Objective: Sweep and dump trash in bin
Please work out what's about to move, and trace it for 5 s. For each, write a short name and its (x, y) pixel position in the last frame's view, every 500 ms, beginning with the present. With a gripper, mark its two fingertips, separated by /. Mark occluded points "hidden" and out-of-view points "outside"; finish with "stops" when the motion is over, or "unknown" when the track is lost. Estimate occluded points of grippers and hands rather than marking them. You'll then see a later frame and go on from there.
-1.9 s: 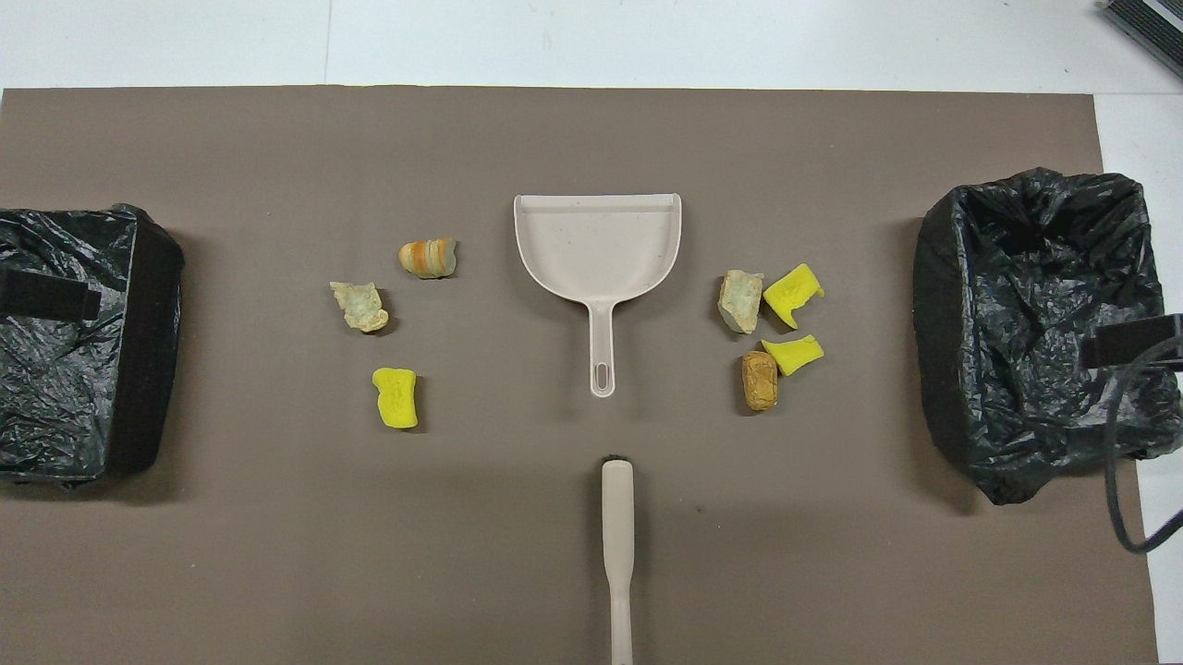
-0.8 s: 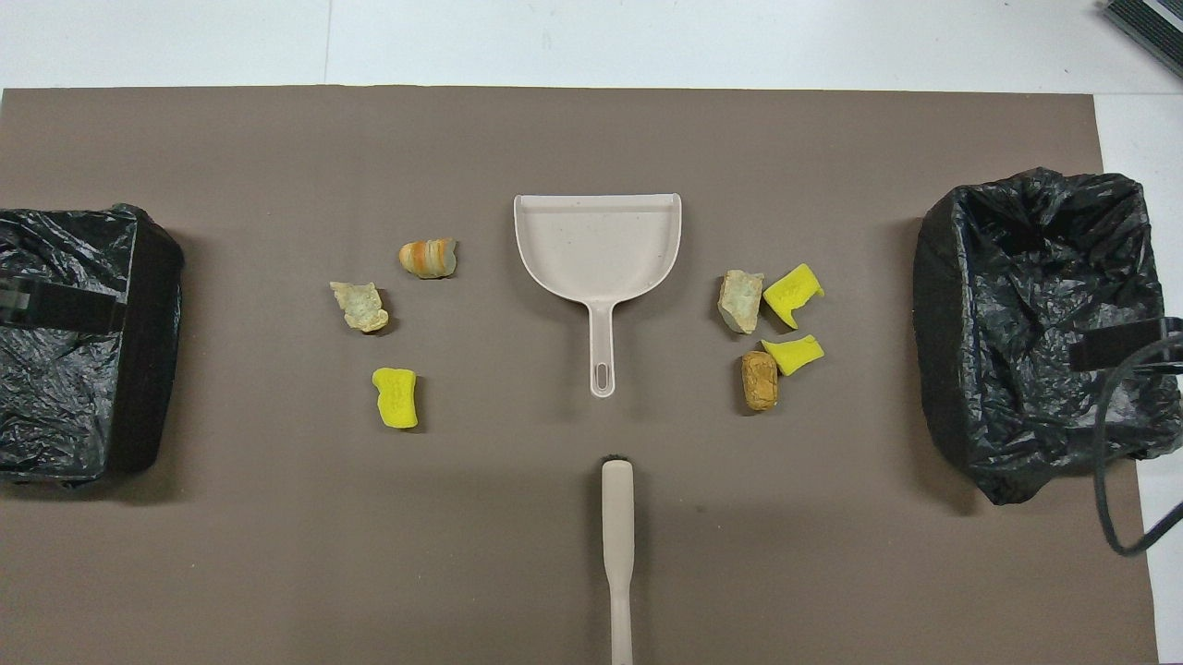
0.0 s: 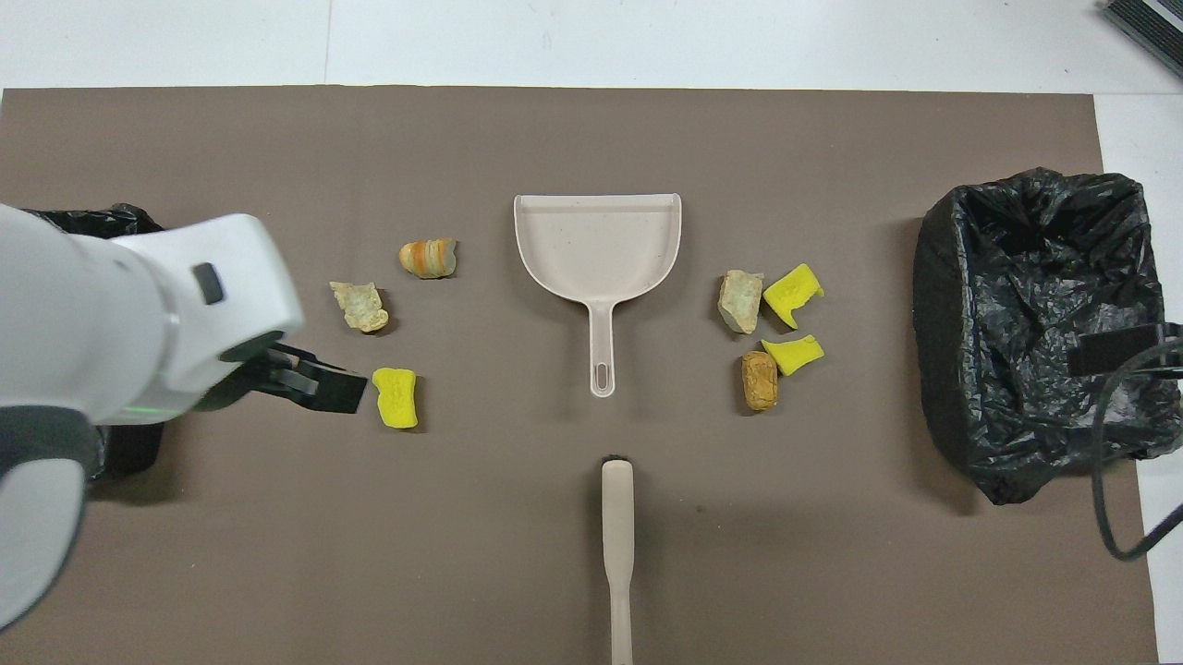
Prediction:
beige hand brush: (619, 573) (619, 573) (619, 573) (619, 573) (619, 573) (618, 567) (580, 544) (480, 476) (383, 453) (382, 457) (388, 404)
yellow sponge piece: (396, 397) hidden (396, 397) (396, 397) (396, 397) (396, 397) (396, 397) (396, 397) (396, 397) (396, 397) (401, 352)
robot's left gripper: (338, 377)/(239, 341) (519, 441)/(433, 412) (649, 561)/(571, 538) (659, 626)/(587, 604) (643, 628)/(594, 616) (628, 622)/(608, 618) (553, 577)/(531, 575) (427, 479)/(404, 481) (388, 489)/(367, 498) (432, 479)/(419, 496) (448, 413)/(439, 431)
robot's right gripper: outside/(1079, 360) outside/(1078, 360) outside/(1078, 361) outside/(1078, 361) outside/(1075, 364) outside/(1077, 368) outside/(1076, 368) outside/(1075, 369) (1085, 338)/(978, 344) (802, 303)/(717, 303) (685, 319)/(613, 320)

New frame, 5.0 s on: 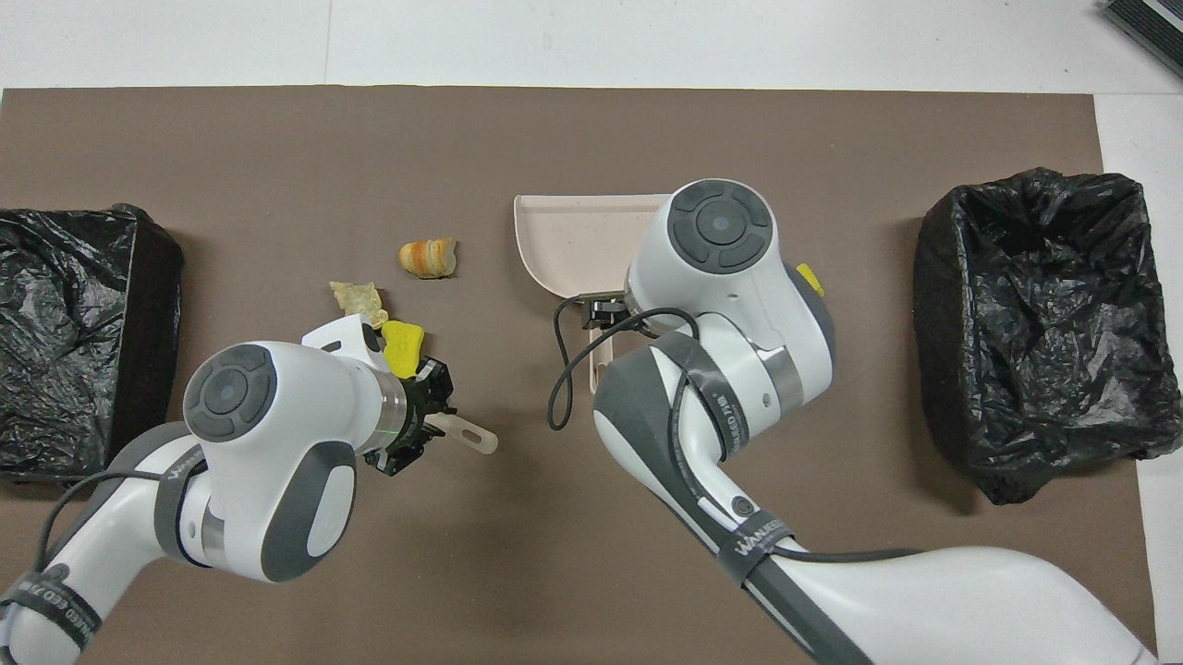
beige dustpan: (599, 277) (599, 277) (593, 271) (590, 259) (600, 306) (596, 330) (582, 342) stops
beige hand brush: (388, 401) (379, 380) (344, 382) (317, 390) (325, 390) (345, 383) (375, 381) (446, 397) (502, 399) (379, 325) (341, 305)
pale yellowish food scrap: (360, 305) (367, 296) (362, 297) (357, 304) (360, 303) (380, 300) (419, 299) (508, 327) (574, 349) stops
yellow sponge piece: (401, 349) (408, 323) (408, 321) (408, 321) (408, 321) (419, 323) (445, 333) (513, 378) (569, 395) (556, 397) (556, 397)
robot's left gripper: (447, 409)/(438, 427) (434, 398)/(421, 414) (360, 396)/(342, 407) (338, 427)/(318, 434) (342, 427)/(322, 433) (381, 416)/(361, 418) (413, 425)/(394, 424) (469, 449)/(450, 444) (486, 435)/(466, 429) (353, 363)/(335, 355) (319, 342)/(302, 332)
robot's right gripper: (681, 321)/(609, 322) (642, 348)/(574, 352) (622, 357)/(597, 358) (661, 344)/(640, 355) (706, 337)/(696, 358) (685, 363)/(678, 385) (676, 378)/(668, 400) stops

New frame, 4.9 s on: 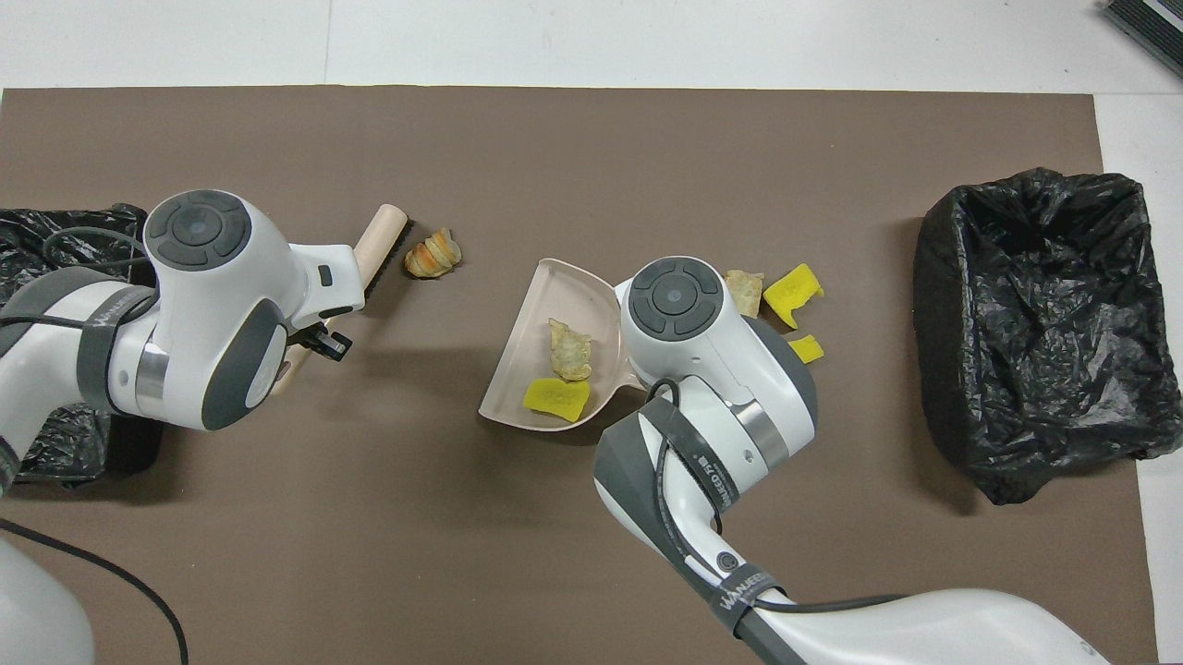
beige dustpan: (579, 351) (579, 351) (579, 349) (586, 343) (658, 291) (841, 240) (1054, 240) (1119, 291) (1137, 315) (1167, 318) (1136, 265)
beige hand brush: (335, 301) (403, 336) (472, 369) (448, 383) (474, 429) (557, 530) (575, 574) stops
orange striped bread piece: (433, 253) (489, 282) (556, 318) (579, 322) (658, 269) (836, 218) (1037, 216) (1066, 276) (1037, 311) (1029, 333) (1031, 340)
pale yellowish food scrap: (567, 349) (569, 350) (584, 361) (592, 359) (671, 311) (850, 268) (1067, 262) (1116, 297) (1098, 318) (1019, 324) (993, 325)
yellow sponge piece: (556, 397) (556, 397) (552, 396) (555, 391) (628, 340) (794, 294) (1009, 301) (1061, 350) (1050, 380) (1045, 391) (1048, 393)
robot's left gripper: (317, 340)/(299, 330) (373, 373)/(359, 360) (454, 423)/(439, 410) (437, 426)/(417, 420) (474, 463)/(453, 465) (574, 577)/(553, 580) (589, 628)/(569, 630) (586, 618)/(555, 623) (564, 481)/(488, 481) (370, 324)/(276, 307) (144, 300)/(26, 277)
robot's right gripper: (679, 380)/(671, 401) (679, 380)/(671, 401) (679, 380)/(671, 401) (682, 378)/(673, 399) (760, 339)/(749, 360) (968, 307)/(953, 331) outside outside outside outside outside

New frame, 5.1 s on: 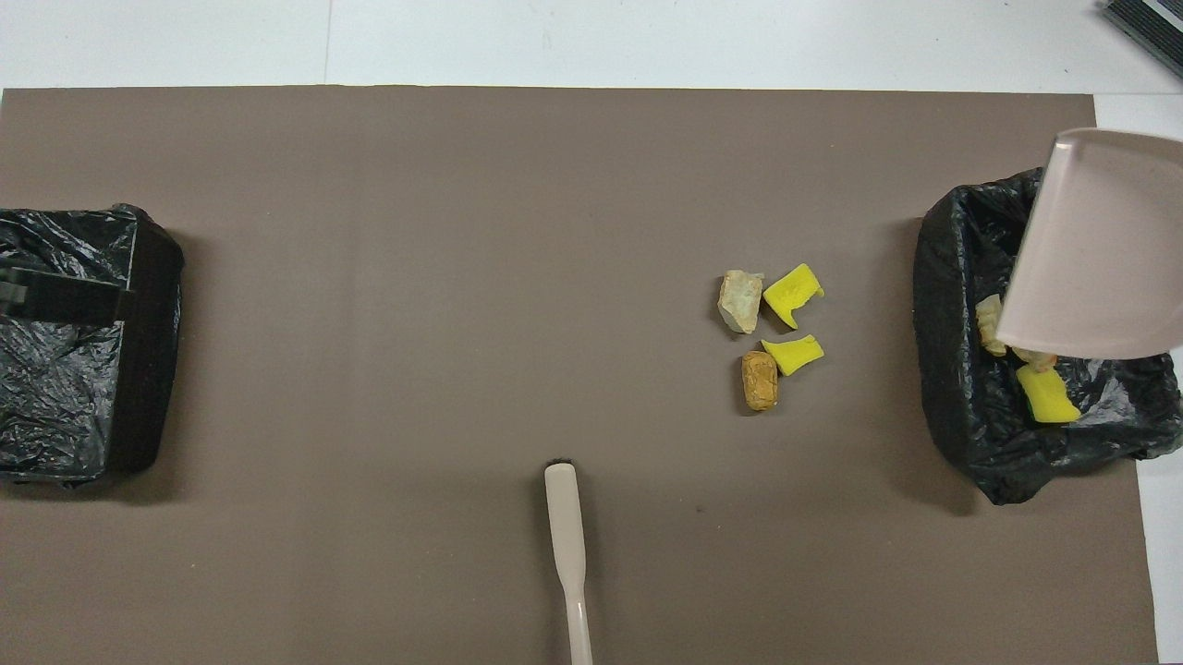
beige dustpan: (1124, 249) (1023, 201) (830, 205) (616, 257) (560, 281) stops
robot's left gripper: (113, 301)/outside (37, 303)/outside (35, 307)/outside (31, 320)/outside (30, 320)/outside (30, 321)/outside (43, 321)/outside (147, 298)/(32, 271) (422, 299)/(329, 277) (559, 329)/(480, 319) (593, 356)/(521, 349)
robot's right gripper: outside (1077, 279)/(1048, 298) (803, 308)/(776, 313) (630, 357)/(606, 358) (576, 366)/(553, 367) (622, 370)/(552, 371) (667, 438)/(582, 438) (640, 564)/(560, 572) (621, 618)/(549, 631) (620, 634)/(555, 647) (605, 637)/(570, 644)

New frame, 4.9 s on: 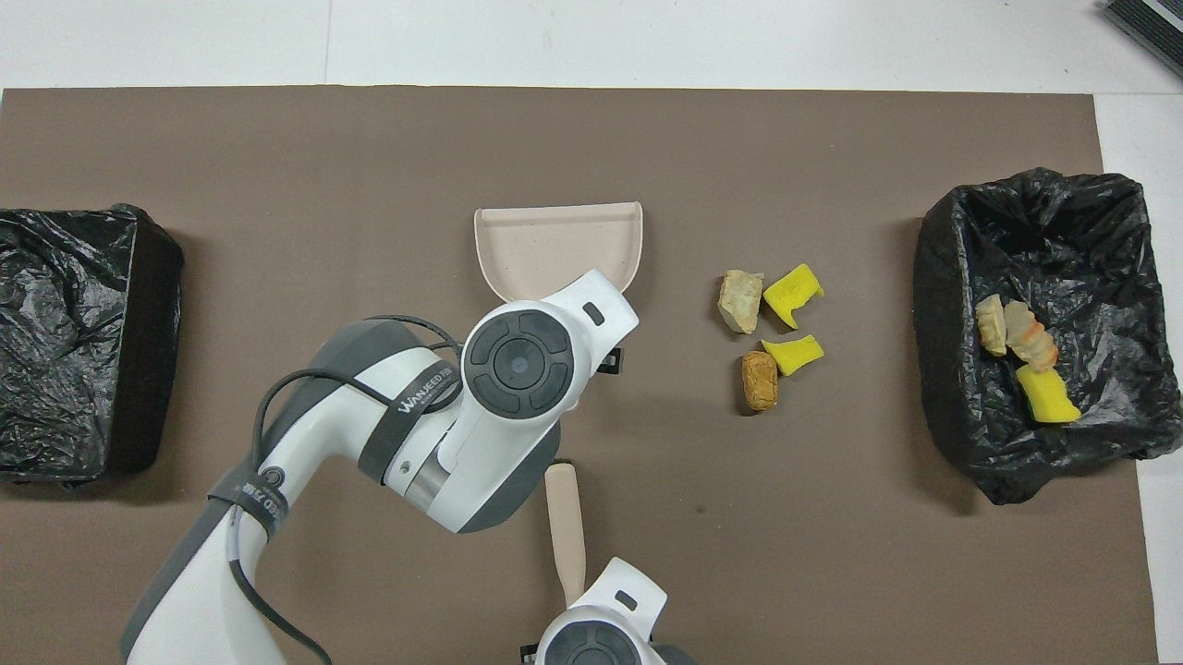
beige dustpan: (560, 288) (560, 288) (562, 282) (564, 275) (565, 268) (552, 259) (512, 307) (512, 340) (533, 351) (549, 367) (548, 376)
beige hand brush: (571, 574) (575, 574) (664, 520) (757, 463) (851, 406) (881, 399) (795, 432) (832, 427) (830, 452) (730, 464) (696, 454)
notched yellow sponge piece: (793, 294) (793, 294) (793, 294) (793, 294) (793, 294) (793, 294) (786, 307) (801, 314) (806, 318) (806, 318) hidden
small yellow sponge piece: (793, 353) (793, 353) (793, 353) (793, 353) (793, 353) (793, 353) (737, 353) (727, 351) (722, 349) (703, 340) (693, 337)
brown nugget: (760, 381) (760, 381) (760, 381) (760, 381) (760, 381) (760, 381) (730, 392) (725, 392) (718, 392) (678, 394) (592, 388)
robot's left gripper: (593, 354)/(521, 347) (590, 359)/(519, 352) (591, 354)/(530, 350) (572, 349)/(549, 346) (551, 344)/(527, 337) (465, 346)/(444, 329) (434, 361)/(421, 339) (424, 373)/(418, 349) (442, 374)/(437, 350) (460, 394)/(457, 370) (459, 409)/(456, 386)
robot's right gripper: (608, 637)/(567, 645) (599, 640)/(579, 644) (656, 617)/(635, 619) (761, 549)/(739, 551) (868, 463)/(846, 465) (903, 461)/(882, 465) (824, 489)/(804, 492) (847, 488)/(825, 488) (863, 515)/(842, 515) (730, 530)/(710, 529) (643, 546)/(622, 545)

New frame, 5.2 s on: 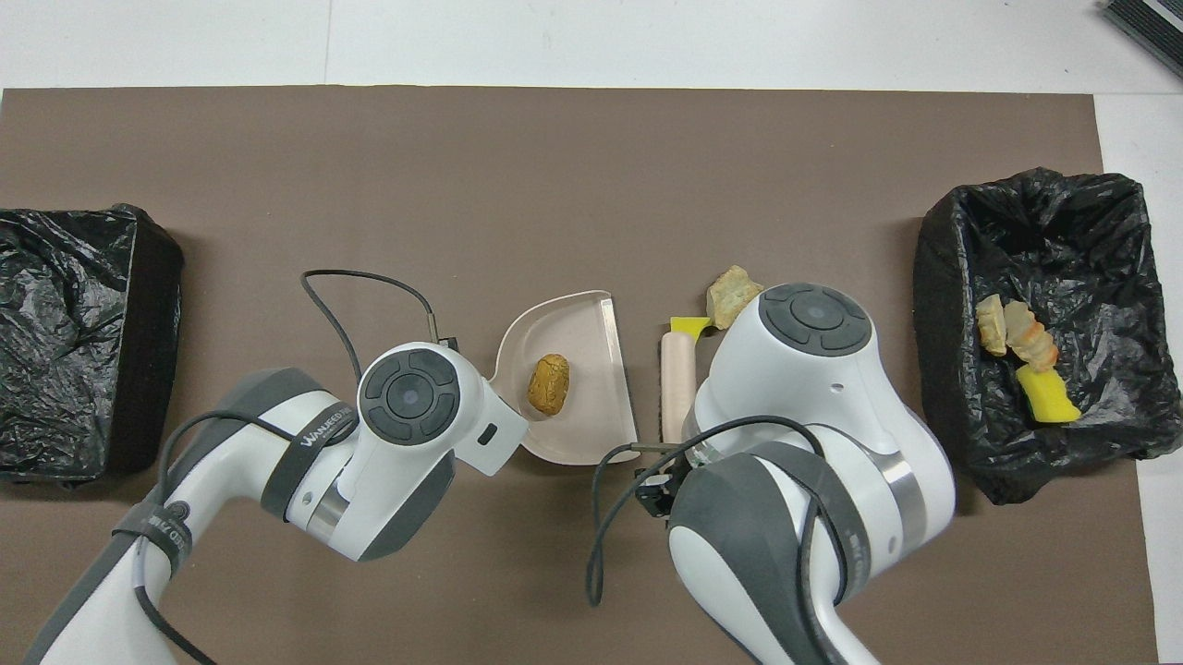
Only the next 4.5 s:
beige dustpan: (547, 381) (543, 363) (540, 353) stops
beige hand brush: (678, 449) (751, 415) (863, 369) (814, 386) (710, 421) (654, 431) (708, 394) (763, 358) (683, 390) (656, 416)
beige food chunk: (732, 296) (732, 296) (732, 296) (732, 296) (718, 295) (706, 293) (705, 292) (704, 290) (613, 308) (558, 321)
notched yellow sponge piece: hidden hidden (797, 320) (762, 330) (654, 350) (566, 367) (567, 370) (567, 372) (554, 385) (547, 390)
small yellow sponge piece: (688, 336) (688, 336) (688, 336) (688, 336) (626, 336) (570, 337) (572, 339) (574, 341) (537, 329) (514, 318)
brown nugget: (549, 384) (559, 368) (549, 360) (546, 360) (537, 360) (531, 360) (532, 360) (534, 360) (524, 356) (516, 352)
robot's right gripper: (688, 524)/(666, 523) (856, 439)/(834, 442) (906, 415)/(885, 421) (802, 451)/(784, 457) (686, 492)/(667, 495) (666, 503)/(646, 506) (796, 420)/(776, 425) (769, 406)/(751, 413) (655, 473)/(636, 477) (674, 477)/(652, 479)

